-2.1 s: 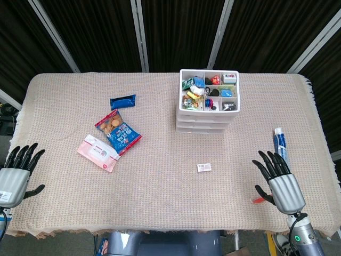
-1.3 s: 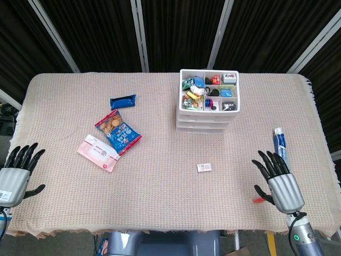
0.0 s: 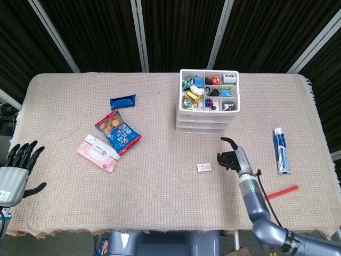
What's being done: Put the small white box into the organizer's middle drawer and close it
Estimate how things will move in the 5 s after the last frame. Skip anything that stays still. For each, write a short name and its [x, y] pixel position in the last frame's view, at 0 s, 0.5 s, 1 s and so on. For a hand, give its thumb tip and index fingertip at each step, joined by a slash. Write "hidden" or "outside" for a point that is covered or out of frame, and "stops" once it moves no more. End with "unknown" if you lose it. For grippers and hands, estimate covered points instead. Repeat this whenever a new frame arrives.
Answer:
right robot hand: [218, 154]/[221, 138] [203, 148]/[206, 135] [199, 142]/[202, 130] [200, 135]/[202, 127] [199, 132]/[200, 125] [196, 132]/[196, 126] [194, 133]/[193, 128] [195, 133]/[194, 128] [197, 130]/[197, 125] [195, 130]/[194, 125] [193, 135]/[191, 130]

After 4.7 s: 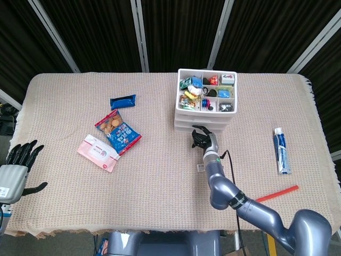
clear plastic middle drawer: [202, 110] [201, 116] [201, 116] [201, 116] [201, 116] [200, 118] [200, 125] [202, 134] [203, 139] stops
right robot hand: [194, 131]/[193, 126] [192, 138]/[190, 133] [193, 149]/[192, 141] [205, 147]/[206, 135] [208, 142]/[210, 130] [210, 139]/[212, 130] [212, 143]/[212, 138] [214, 151]/[215, 142] [213, 161]/[217, 143] [214, 175]/[219, 152] [215, 183]/[216, 164]

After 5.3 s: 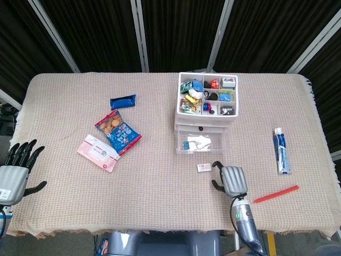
small white box: [204, 167] [204, 167] [204, 168] [204, 168] [204, 167] [208, 152] [205, 143] [204, 141] stops
left robot hand: [46, 182]/[44, 147] [46, 182]/[44, 147] [46, 182]/[44, 147] [46, 182]/[44, 147] [46, 182]/[44, 147] [46, 182]/[44, 147] [46, 182]/[43, 147] [46, 182]/[43, 147] [45, 181]/[41, 146] [44, 179]/[39, 145] [44, 179]/[38, 144]
right robot hand: [213, 181]/[213, 165] [207, 177]/[207, 163] [204, 175]/[203, 163] [204, 173]/[203, 164] [204, 172]/[203, 162] [208, 157]/[208, 146] [206, 147]/[208, 130] [208, 152]/[208, 132] [216, 168]/[210, 155] [211, 177]/[204, 168] [203, 173]/[196, 163]

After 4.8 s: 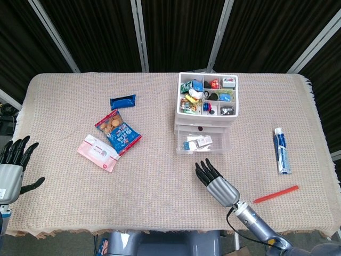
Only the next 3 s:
small white box: [204, 141] [204, 137] [204, 127] hidden hidden hidden hidden
clear plastic middle drawer: [203, 139] [202, 134] [202, 124] [203, 118] [203, 115] stops
right robot hand: [203, 178]/[196, 169] [203, 164]/[197, 155] [206, 154]/[200, 145] [206, 151]/[200, 142] [205, 151]/[199, 142] [210, 159]/[201, 145] [256, 188]/[256, 154]

